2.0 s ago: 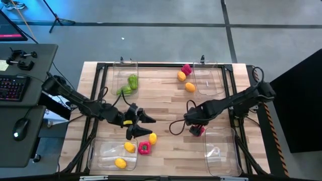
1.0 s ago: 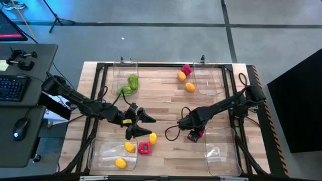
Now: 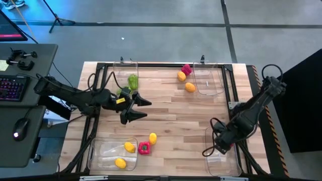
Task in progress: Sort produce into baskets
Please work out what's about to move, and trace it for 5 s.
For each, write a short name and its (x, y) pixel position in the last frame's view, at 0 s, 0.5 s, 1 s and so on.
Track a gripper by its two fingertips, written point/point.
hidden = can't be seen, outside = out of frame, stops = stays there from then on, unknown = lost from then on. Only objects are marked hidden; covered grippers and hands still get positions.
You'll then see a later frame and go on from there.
small red bell pepper: (226, 141) (225, 141) hidden (218, 140) stops
large red bell pepper: (144, 148) (144, 148) (144, 148) (144, 148) (144, 148) (144, 148) (145, 148) (146, 148) hidden hidden (195, 132)
robot's left gripper: (152, 105)/(147, 115) (152, 107)/(147, 118) (152, 110)/(150, 118) (144, 138)/(140, 151) (148, 138)/(146, 152) (147, 135)/(147, 149) (146, 140)/(145, 154) (146, 140)/(145, 153) (149, 141)/(148, 150) (170, 126)/(170, 136) (196, 125)/(197, 134)
robot's right gripper: (224, 146)/(229, 140) (220, 150)/(227, 142) (216, 147)/(225, 139) (208, 139)/(217, 132) (206, 137)/(214, 129) (203, 136)/(211, 128) (200, 136)/(207, 127) (200, 136)/(207, 127) (199, 138)/(206, 130) (199, 149)/(202, 138) (207, 130)/(207, 119)

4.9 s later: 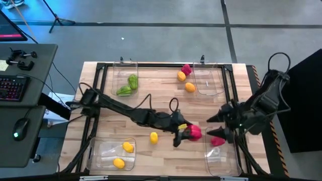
large red bell pepper: (194, 133) (204, 131) (211, 130) (213, 130) (213, 134) (213, 140) (214, 146) stops
robot's left gripper: (193, 126)/(193, 136) (202, 122)/(203, 130) (212, 127)/(213, 136) (213, 126)/(214, 135) (213, 124)/(215, 136) (205, 127)/(203, 139) (182, 105)/(185, 118) (162, 94)/(166, 104) (151, 80)/(153, 91) stops
robot's right gripper: (207, 132)/(207, 121) (207, 128)/(208, 117) (206, 128)/(207, 116) (206, 128)/(207, 117) (205, 130)/(206, 119) (205, 128)/(206, 116) (203, 122)/(206, 110) (194, 97)/(201, 90) (178, 76)/(188, 76) (178, 63)/(189, 64) (180, 64)/(188, 63)

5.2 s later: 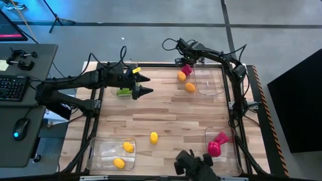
red bell pepper: (186, 70) (187, 72) (187, 76) (187, 77) (187, 77) (187, 77) (183, 80) (180, 89) (178, 106) (176, 112) (177, 112)
small orange fruit: (181, 76) (181, 76) (178, 79) (178, 81) (178, 81) (178, 81) (174, 83) (169, 87) stops
robot's left gripper: (150, 80)/(153, 90) (150, 80)/(153, 90) (150, 81)/(153, 90) (149, 81)/(153, 91) (149, 80)/(153, 89) (149, 81)/(153, 91) (150, 83)/(153, 93) (150, 86)/(152, 96) (149, 85)/(151, 95) (148, 88)/(147, 99) (140, 88)/(136, 101)
robot's right gripper: (185, 65)/(189, 64) (187, 66)/(188, 66) (181, 72)/(181, 72) (185, 70)/(185, 70) (190, 71)/(190, 71) (187, 76)/(187, 76) (183, 80)/(183, 80) (180, 89)/(180, 89) (177, 106)/(177, 106) (181, 108)/(181, 108) (183, 117)/(182, 108)

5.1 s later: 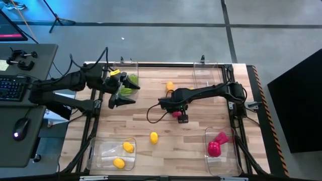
red bell pepper: (177, 112) (177, 113) (177, 113) (176, 115) (191, 121) hidden hidden (227, 155) (227, 156) (226, 161) (225, 165)
robot's left gripper: (140, 89)/(136, 101) (141, 86)/(138, 98) (140, 83)/(140, 94) (140, 81)/(141, 92) (142, 78)/(143, 90) (148, 73)/(151, 85) (149, 73)/(151, 85) (148, 71)/(151, 82) (148, 71)/(151, 83) (148, 71)/(151, 82) (148, 68)/(151, 80)
robot's right gripper: (183, 116)/(182, 105) (177, 115)/(175, 103) (177, 119)/(175, 108) (175, 119)/(175, 112) (189, 124)/(190, 115) (214, 146)/(217, 137) (226, 158)/(231, 151) (226, 156)/(231, 149) (224, 156)/(231, 149) (230, 161)/(237, 150) (211, 142)/(220, 135)

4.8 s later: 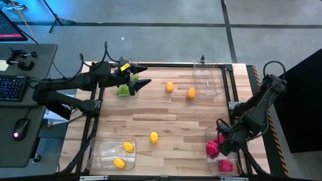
small orange fruit: (170, 87) (170, 87) (170, 87) (170, 87) (170, 88) hidden hidden (207, 75) (210, 72) hidden hidden
robot's left gripper: (148, 69)/(151, 80) (148, 67)/(151, 78) (147, 66)/(147, 77) (143, 71)/(143, 80) (143, 72)/(142, 83) (143, 73)/(142, 83) (144, 74)/(143, 84) (147, 75)/(148, 85) (147, 74)/(149, 83) (147, 77)/(149, 85) (147, 78)/(149, 86)
robot's right gripper: (222, 152)/(230, 143) (196, 128)/(203, 121) (180, 99)/(190, 95) (166, 87)/(177, 86) (162, 86)/(172, 85) (168, 90)/(174, 89) (187, 79)/(193, 75) (207, 76)/(213, 76) (204, 75)/(211, 76) (208, 82)/(216, 82) (206, 87)/(213, 87)

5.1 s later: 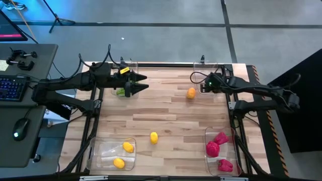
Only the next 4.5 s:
robot's left gripper: (147, 78)/(149, 86) (147, 78)/(149, 86) (147, 78)/(149, 86) (147, 79)/(149, 86) (146, 80)/(149, 86) (142, 89)/(144, 99) (140, 91)/(143, 101) (140, 95)/(142, 105) (123, 83)/(120, 94) (117, 82)/(114, 92)
robot's right gripper: (206, 87)/(212, 87) (205, 82)/(211, 83) (201, 79)/(212, 80) (177, 89)/(184, 87) (162, 133)/(170, 129) (149, 138)/(161, 134) (148, 142)/(160, 138) (150, 138)/(160, 134) (158, 121)/(162, 118) (173, 100)/(176, 97)

